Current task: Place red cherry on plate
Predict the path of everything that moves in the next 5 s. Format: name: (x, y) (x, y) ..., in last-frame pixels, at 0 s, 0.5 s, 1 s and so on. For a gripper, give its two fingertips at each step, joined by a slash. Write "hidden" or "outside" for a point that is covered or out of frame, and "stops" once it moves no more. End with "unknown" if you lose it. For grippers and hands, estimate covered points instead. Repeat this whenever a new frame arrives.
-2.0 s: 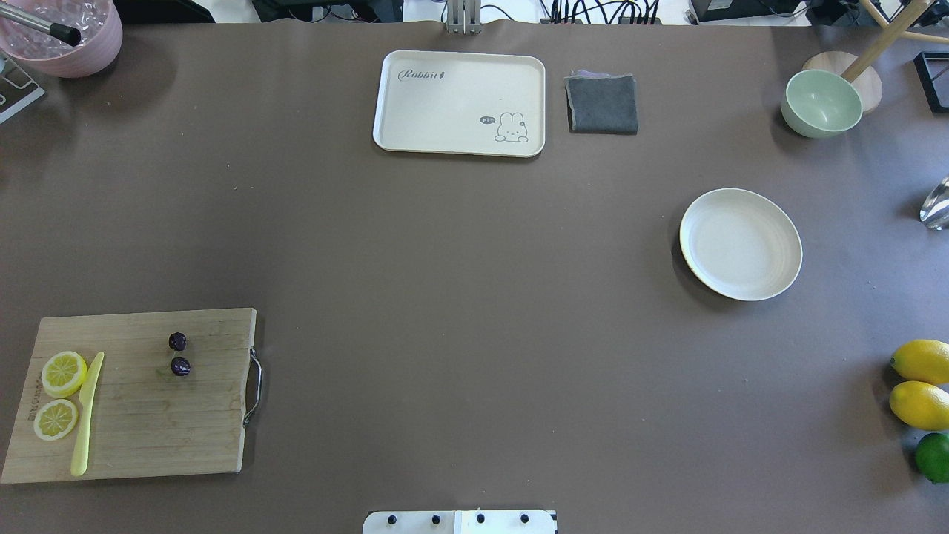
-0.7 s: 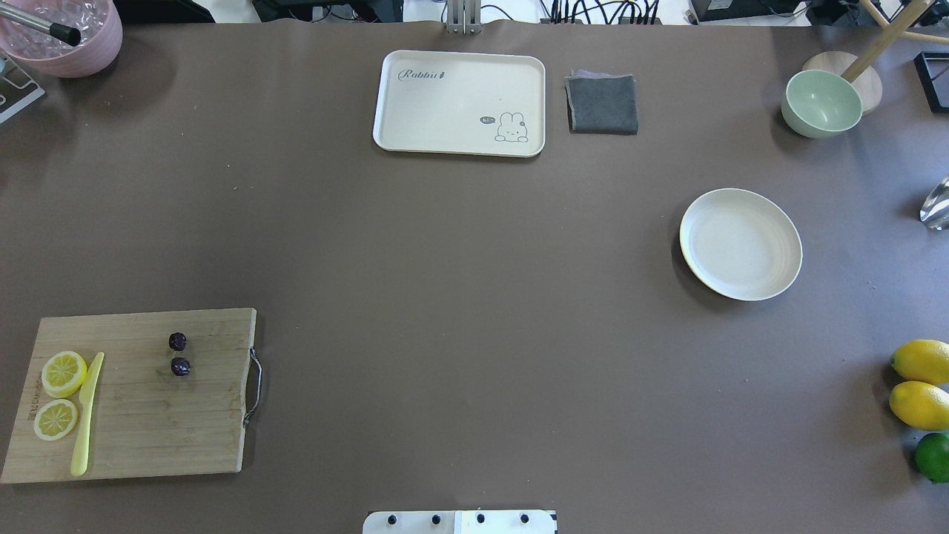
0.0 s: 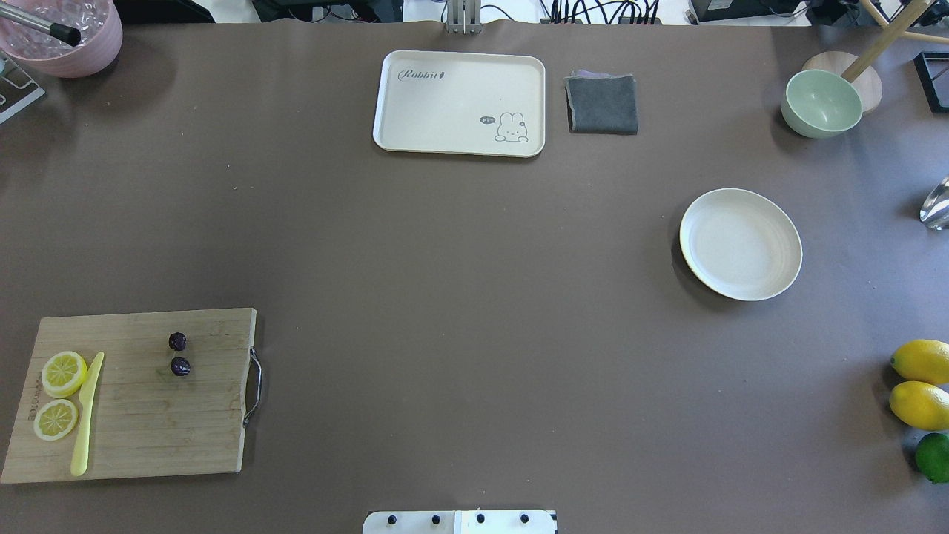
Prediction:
round cream plate: (740, 243) (740, 243) (740, 243) (740, 243) (740, 243) (734, 248) (728, 253) (713, 250) (607, 246) (470, 266) (421, 275)
robot's right gripper: outside outside (872, 240)/(924, 244) (780, 246)/(821, 250) (769, 261)/(803, 263) (774, 266)/(804, 268) (773, 264)/(777, 264) (750, 249)/(753, 249) (641, 236)/(643, 237) (510, 283)/(512, 284) (465, 276)/(484, 286)

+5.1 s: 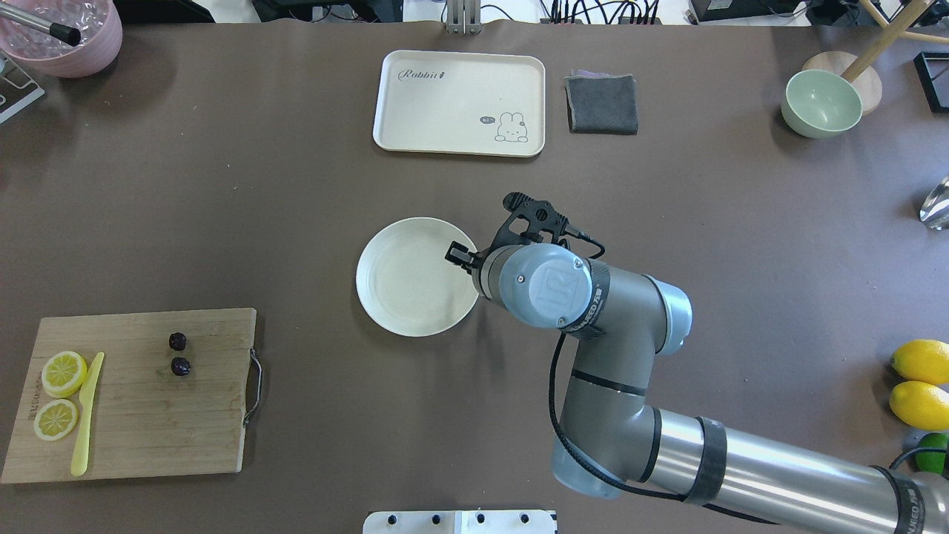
pair of dark red cherries: (178, 355) (178, 355) (178, 355) (178, 355) (178, 355) (193, 350) (209, 344) (245, 332) (385, 281) (419, 270) (420, 270)
robot's left gripper: outside outside/(25, 165) (95, 264)/(147, 262) (140, 332)/(192, 338) (162, 340)/(195, 344) (181, 343)/(201, 345) (200, 336)/(205, 337) (285, 302)/(291, 302) (383, 266)/(389, 266) (407, 249)/(428, 245) (367, 229)/(423, 219)
robot's right gripper: (466, 269)/(489, 280) (563, 189)/(620, 207) (742, 141)/(808, 149) (915, 145)/outside outside outside outside outside outside outside outside

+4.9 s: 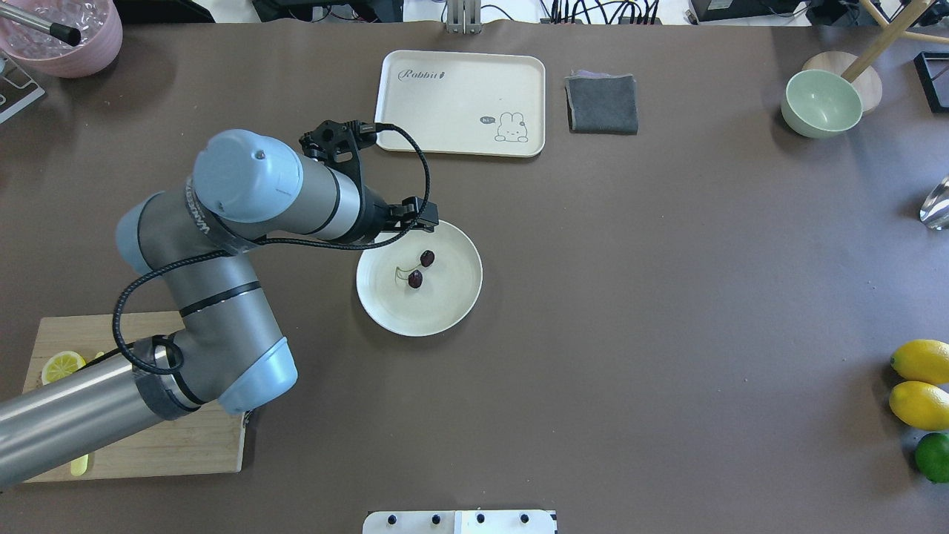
robot's left gripper: (377, 235)/(431, 225) (238, 152)/(306, 149) outside outside outside outside outside outside outside stops

